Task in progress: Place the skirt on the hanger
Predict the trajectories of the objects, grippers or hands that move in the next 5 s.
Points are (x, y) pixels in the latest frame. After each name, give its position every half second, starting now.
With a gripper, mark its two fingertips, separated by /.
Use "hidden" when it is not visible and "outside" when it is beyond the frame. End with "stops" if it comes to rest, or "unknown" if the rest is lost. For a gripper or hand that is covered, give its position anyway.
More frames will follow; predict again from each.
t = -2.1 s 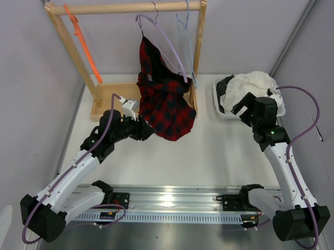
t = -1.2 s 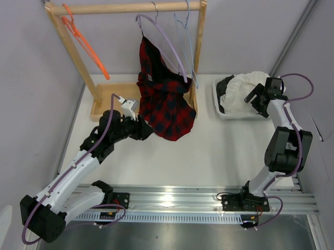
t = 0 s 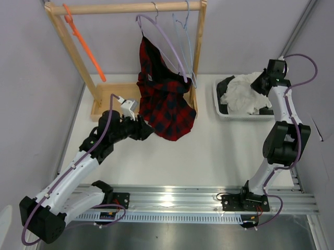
white skirt: (246, 94) (237, 90) (219, 102) (205, 129) (202, 140) (202, 140) (202, 140) (202, 140) (197, 142) (183, 150) (184, 153)
robot's left gripper: (147, 127)/(154, 129) (147, 127)/(154, 129) (147, 127)/(154, 129) (150, 129)/(156, 131) (154, 140)/(161, 141) (162, 136)/(171, 137) (165, 138)/(174, 139) (165, 143)/(173, 144) (165, 145)/(165, 145) (149, 129)/(149, 129) (151, 136)/(151, 136)
robot's right gripper: (253, 87)/(253, 87) (245, 62)/(245, 62) (240, 65)/(240, 65) (187, 128)/(187, 128) (166, 132)/(179, 133) (195, 129)/(206, 131) (208, 138)/(215, 140) (209, 144)/(213, 145) (207, 142)/(207, 142) (191, 132)/(193, 132) (179, 154)/(184, 153)

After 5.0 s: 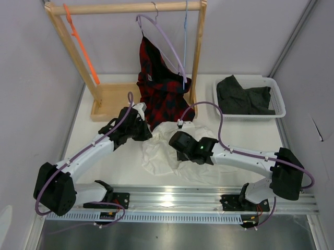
robot's left gripper: (151, 136)/(151, 136) (151, 136)/(151, 136) (151, 137)/(151, 137) (151, 137)/(151, 137) (152, 137)/(152, 137) (151, 127)/(159, 129) (115, 76)/(126, 78) (75, 41)/(94, 30) (65, 49)/(83, 40) (76, 51)/(89, 44) (82, 41)/(83, 40)
robot's right gripper: (179, 154)/(184, 153) (185, 159)/(191, 158) (185, 158)/(192, 157) (186, 159)/(191, 158) (201, 139)/(201, 139) (196, 137)/(196, 137) stops

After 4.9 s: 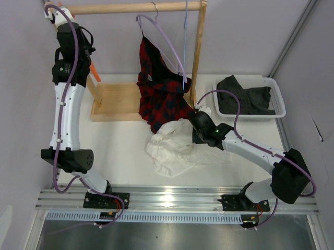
orange plastic hanger: (81, 43) (94, 37) (96, 37) (102, 42) (113, 79) (130, 116) (147, 137) (153, 146) (159, 144) (168, 146) (179, 146)
robot's left gripper: (81, 43)/(81, 43) (93, 38)/(94, 38) (95, 37)/(96, 37) (99, 43)/(100, 43) (109, 81)/(110, 81) (123, 117)/(124, 117) (138, 138)/(138, 139) (148, 147)/(148, 148) (153, 144)/(154, 144) (164, 147)/(165, 147) (174, 145)/(174, 145)

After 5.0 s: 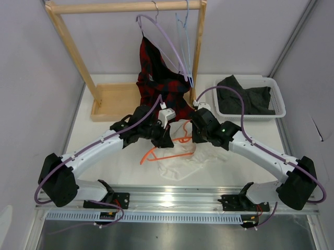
orange plastic hanger: (178, 146) (183, 144) (183, 144) (183, 144) (184, 145) (185, 146) (186, 145) (189, 142) (193, 139) (194, 137) (194, 134)
robot's left gripper: (173, 145)/(173, 146) (177, 142)/(177, 143) (177, 143)/(178, 143) (176, 143)/(177, 143) (164, 131)/(169, 134) (160, 143)/(167, 146) (163, 144)/(167, 145) (163, 148)/(163, 148) (162, 145)/(162, 145) (159, 146)/(159, 146) (158, 145)/(158, 145)
robot's right gripper: (193, 137)/(193, 137) (192, 136)/(199, 135) (186, 131)/(195, 130) (188, 131)/(188, 131) (190, 132)/(190, 132) (191, 132)/(191, 132) (191, 132)/(191, 132) (196, 129)/(196, 129) (200, 124)/(200, 124) (201, 122)/(201, 122) (203, 121)/(203, 121)

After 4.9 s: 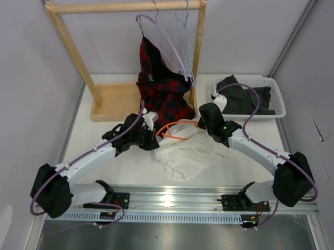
orange plastic hanger: (194, 134) (195, 135) (196, 136) (196, 136) (195, 136) (195, 135) (197, 135) (197, 136) (198, 136) (194, 139) (187, 140)
robot's left gripper: (158, 146)/(158, 146) (158, 143)/(158, 143) (153, 141)/(153, 141) (152, 138)/(152, 138) (152, 133)/(152, 133) (152, 130)/(152, 130) (153, 139)/(153, 139) (154, 139)/(154, 139) (155, 136)/(155, 136) (155, 132)/(155, 132) (164, 128)/(164, 128)
robot's right gripper: (203, 119)/(203, 119) (206, 121)/(206, 121) (207, 124)/(207, 124) (208, 124)/(208, 124) (207, 125)/(207, 125) (210, 124)/(210, 124) (210, 124)/(210, 124) (209, 123)/(209, 123) (210, 125)/(210, 125) (208, 127)/(208, 127) (200, 126)/(200, 126)

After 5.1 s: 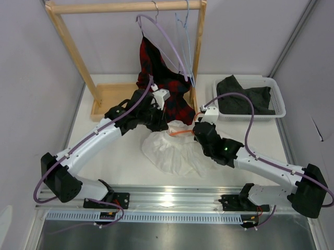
white skirt: (186, 149) (184, 153) (181, 156) (178, 157) (177, 158) (176, 159) (174, 159) (173, 159) (174, 157) (172, 154) (168, 150)
orange plastic hanger: (186, 140) (182, 142) (179, 144) (178, 143) (179, 143) (179, 143) (177, 141) (177, 140) (177, 140) (175, 138) (171, 134)
robot's left gripper: (168, 128)/(168, 128) (174, 134)/(174, 134) (172, 123)/(177, 128) (176, 129)/(180, 137) (180, 131)/(184, 139) (182, 136)/(182, 137) (179, 135)/(179, 135) (178, 134)/(179, 135) (177, 136)/(178, 136) (173, 132)/(173, 133) (167, 130)/(168, 130)
robot's right gripper: (198, 126)/(198, 126) (191, 126)/(191, 126) (191, 126)/(191, 126) (189, 125)/(189, 125) (191, 125)/(191, 125) (190, 124)/(191, 124) (191, 122)/(199, 120) (190, 130)/(198, 128) (197, 126)/(197, 126) (205, 118)/(205, 118) (198, 123)/(208, 122)

